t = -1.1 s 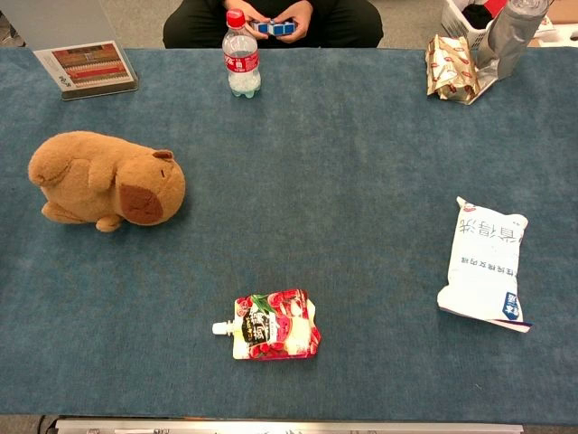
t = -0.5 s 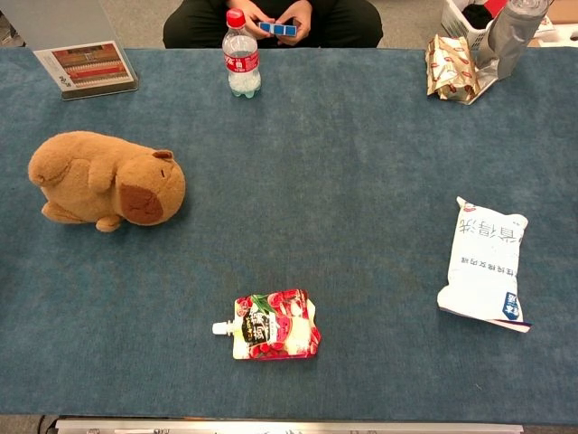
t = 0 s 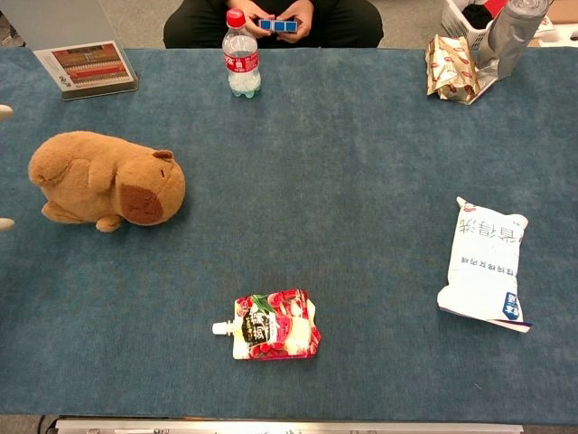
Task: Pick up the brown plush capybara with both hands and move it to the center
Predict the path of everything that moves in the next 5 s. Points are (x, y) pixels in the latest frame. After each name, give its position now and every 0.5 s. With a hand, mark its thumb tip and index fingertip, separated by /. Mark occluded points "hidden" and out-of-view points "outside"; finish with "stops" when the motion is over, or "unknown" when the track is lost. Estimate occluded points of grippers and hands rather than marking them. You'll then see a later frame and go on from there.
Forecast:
brown plush capybara: (107, 180) (107, 180) (107, 180) (109, 185) (110, 184) (127, 171) (178, 163) (239, 153) (269, 162) (281, 175) (284, 178)
blue and white puzzle cube: (278, 26) (277, 24) (277, 27) (277, 27) (277, 29) (276, 28) (277, 28) (279, 21) (269, 4) hidden (281, 16)
left robot hand: (14, 224)/(13, 111) (60, 213)/(72, 112) (72, 218)/(88, 124) (80, 218)/(96, 140) (84, 210)/(92, 141) (103, 199)/(106, 125) (154, 197)/(151, 119) (211, 196)/(201, 116) (236, 207)/(228, 118) (246, 220)/(245, 125) (249, 220)/(249, 127)
right robot hand: outside outside outside outside outside outside (491, 151)/(542, 18) (375, 176)/(364, 16) (326, 193)/(291, 20) (324, 211)/(274, 48) (322, 214)/(274, 93)
human hand on the left: (274, 17)/(269, 33) (271, 16)/(270, 33) (272, 19)/(270, 34) (273, 19)/(271, 34) (273, 21)/(270, 35) (270, 22)/(272, 38) (271, 21)/(274, 38) (273, 15)/(274, 30) (260, 4)/(273, 13) (268, 6)/(275, 15) (264, 17)/(280, 27)
human hand on the right: (279, 17)/(279, 34) (280, 16)/(278, 34) (281, 20)/(279, 36) (283, 19)/(278, 35) (281, 22)/(280, 36) (276, 19)/(279, 36) (274, 19)/(279, 37) (282, 14)/(281, 30) (285, 4)/(280, 9) (283, 1)/(281, 11) (284, 5)/(289, 22)

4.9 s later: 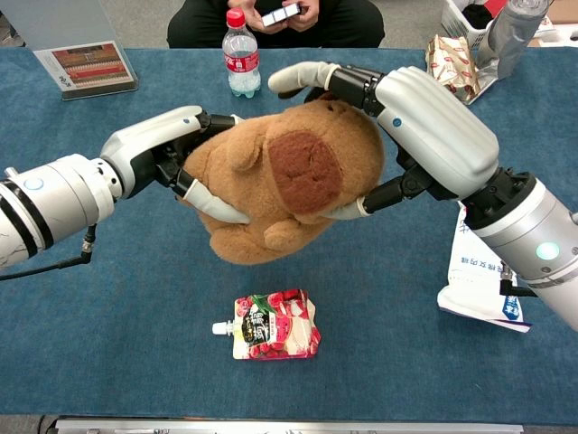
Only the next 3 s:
brown plush capybara: (284, 177) (287, 182) (291, 177) (292, 175) (294, 167) (299, 160) (296, 159)
blue and white puzzle cube: (281, 14) (280, 20) (282, 18) (283, 24) (282, 34) (283, 38) (280, 41)
left robot hand: (249, 220)/(248, 127) (249, 220)/(251, 129) (253, 222)/(250, 129) (251, 228)/(247, 133) (241, 215)/(233, 123) (225, 204)/(219, 117) (207, 201)/(209, 117)
right robot hand: (321, 214)/(269, 84) (329, 212)/(294, 127) (331, 199)/(299, 114) (333, 197)/(302, 112) (340, 193)/(311, 106) (344, 188)/(316, 98) (342, 189)/(314, 98)
human hand on the left: (260, 18)/(281, 26) (279, 12)/(275, 29) (268, 7)/(277, 33) (271, 15)/(278, 36) (276, 24)/(274, 42) (276, 28)/(272, 44) (275, 30)/(265, 46)
human hand on the right: (284, 4)/(290, 21) (288, 10)/(287, 27) (290, 10)/(286, 32) (291, 17)/(283, 35) (288, 29)/(287, 43) (289, 32)/(295, 45) (287, 34)/(297, 46)

